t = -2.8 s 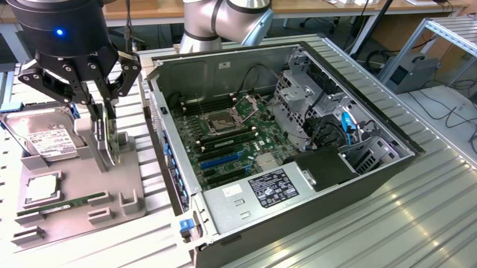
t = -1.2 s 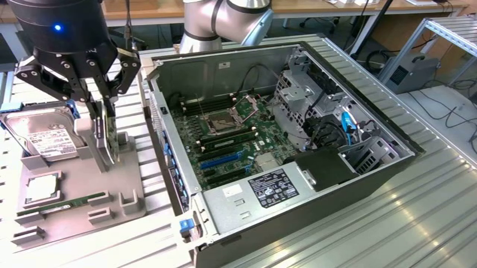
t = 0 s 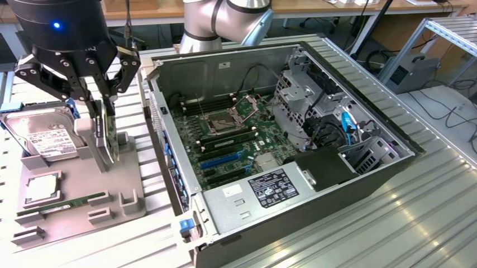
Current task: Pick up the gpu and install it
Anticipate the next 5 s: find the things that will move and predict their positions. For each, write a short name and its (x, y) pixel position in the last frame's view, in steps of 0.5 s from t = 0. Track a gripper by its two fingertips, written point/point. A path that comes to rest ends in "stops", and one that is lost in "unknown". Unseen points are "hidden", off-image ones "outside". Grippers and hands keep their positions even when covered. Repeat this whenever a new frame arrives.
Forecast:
graphics card: (107, 132) (106, 131) (105, 130) (104, 128) (103, 126) (103, 123) (102, 122) (101, 121) (101, 120) stops
gripper: (110, 112)/(98, 114) (110, 111)/(97, 113) (109, 109)/(96, 111) (108, 105)/(95, 107) (107, 102)/(93, 103) (106, 101)/(93, 102) (106, 99)/(93, 101) (105, 98)/(92, 100) (105, 97)/(91, 98) stops

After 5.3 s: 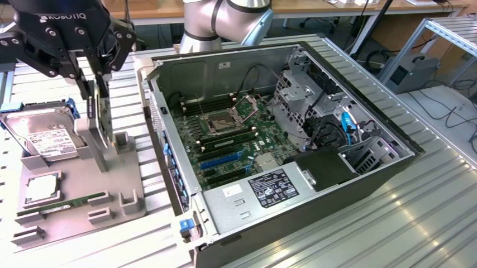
graphics card: (99, 116) (99, 115) (98, 114) (98, 113) (99, 112) (101, 112) (103, 111) (106, 111) (108, 110) (111, 109) (115, 109)
gripper: (104, 93)/(90, 95) (103, 92)/(90, 94) (103, 90)/(89, 92) (102, 89)/(88, 91) (102, 89)/(88, 90) (102, 88)/(89, 90) (105, 88)/(91, 90) (109, 87)/(95, 89) (113, 87)/(100, 89) (116, 86)/(103, 88) (120, 86)/(106, 87)

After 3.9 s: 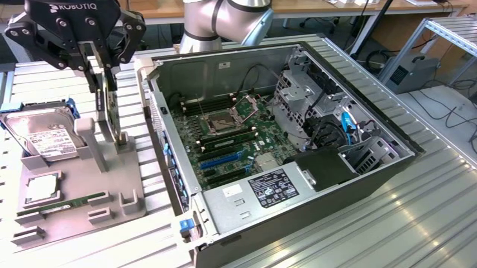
graphics card: (107, 110) (111, 110) (114, 109) (117, 108) (120, 108) (123, 107) (126, 106) (129, 105) (132, 105) (134, 104) (138, 103)
gripper: (112, 87)/(99, 89) (116, 86)/(102, 88) (119, 86)/(106, 88) (122, 85)/(109, 87) (124, 85)/(111, 87) (127, 85)/(114, 86) (129, 84)/(116, 86) (132, 84)/(119, 86) (134, 84)/(121, 85) (137, 83)/(124, 85) (140, 83)/(127, 84)

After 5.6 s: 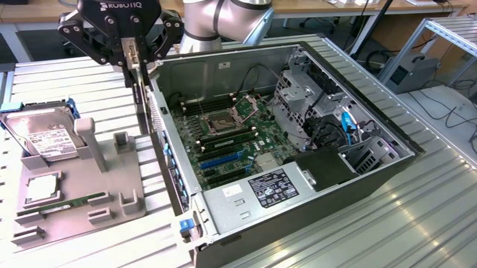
graphics card: (143, 103) (146, 102) (148, 101) (151, 100) (153, 100) (156, 99) (158, 98) (160, 98) (163, 98) (165, 97) (168, 96)
gripper: (145, 82)/(132, 84) (148, 82)/(136, 83) (151, 81)/(138, 83) (153, 81)/(141, 82) (156, 80)/(144, 82) (159, 80)/(146, 81) (161, 80)/(149, 81) (163, 79)/(151, 81) (165, 79)/(154, 80) (168, 78)/(156, 80) (171, 78)/(159, 79)

